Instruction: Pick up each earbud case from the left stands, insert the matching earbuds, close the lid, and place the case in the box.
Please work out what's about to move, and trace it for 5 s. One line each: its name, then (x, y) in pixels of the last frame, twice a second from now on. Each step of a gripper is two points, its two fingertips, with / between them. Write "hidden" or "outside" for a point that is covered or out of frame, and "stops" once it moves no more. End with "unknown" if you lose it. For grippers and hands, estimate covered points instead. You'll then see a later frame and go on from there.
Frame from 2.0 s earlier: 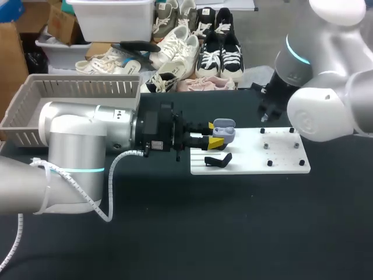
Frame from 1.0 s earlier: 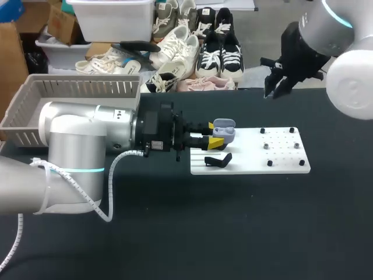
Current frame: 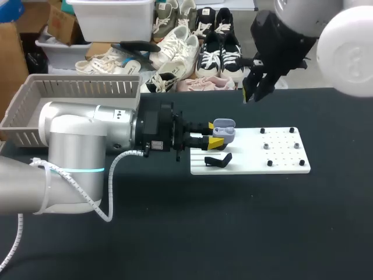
lavender earbud: (251, 100) (242, 105) (235, 114) (229, 121) (225, 124) (222, 125) (222, 125) (222, 126) (222, 127) stops
robot's right gripper: (249, 98)/(255, 98) (237, 104)/(243, 103) (235, 111)/(241, 110) (221, 120)/(227, 120) (219, 122)/(225, 122) (219, 123)/(225, 122) (219, 123)/(225, 122) (219, 124)/(224, 123) (219, 125)/(225, 125) (219, 127)/(225, 126) (219, 129)/(225, 128)

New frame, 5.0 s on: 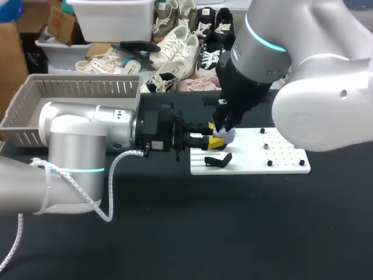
robot's right gripper: (219, 129)/(225, 128) (220, 131)/(225, 130) (217, 131)/(226, 130) (217, 120)/(236, 118) (228, 109)/(265, 113) (228, 119)/(265, 122) (234, 118)/(271, 123) (232, 109)/(270, 114) (226, 114)/(262, 118) (228, 122)/(265, 125) (232, 110)/(269, 115)

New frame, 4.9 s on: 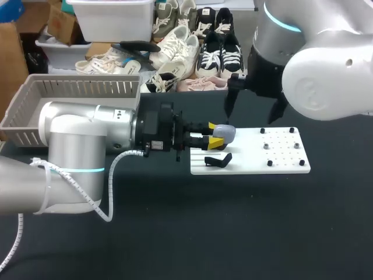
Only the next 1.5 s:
lavender earbud case: (224, 134) (221, 130) (197, 105) (160, 79)
robot's left gripper: (222, 132)/(222, 140) (221, 130)/(221, 138) (194, 104)/(197, 111) (145, 76)/(150, 82)
robot's right gripper: (231, 116)/(268, 121) (252, 111)/(290, 112) (266, 115)/(303, 117) (266, 116)/(303, 118)

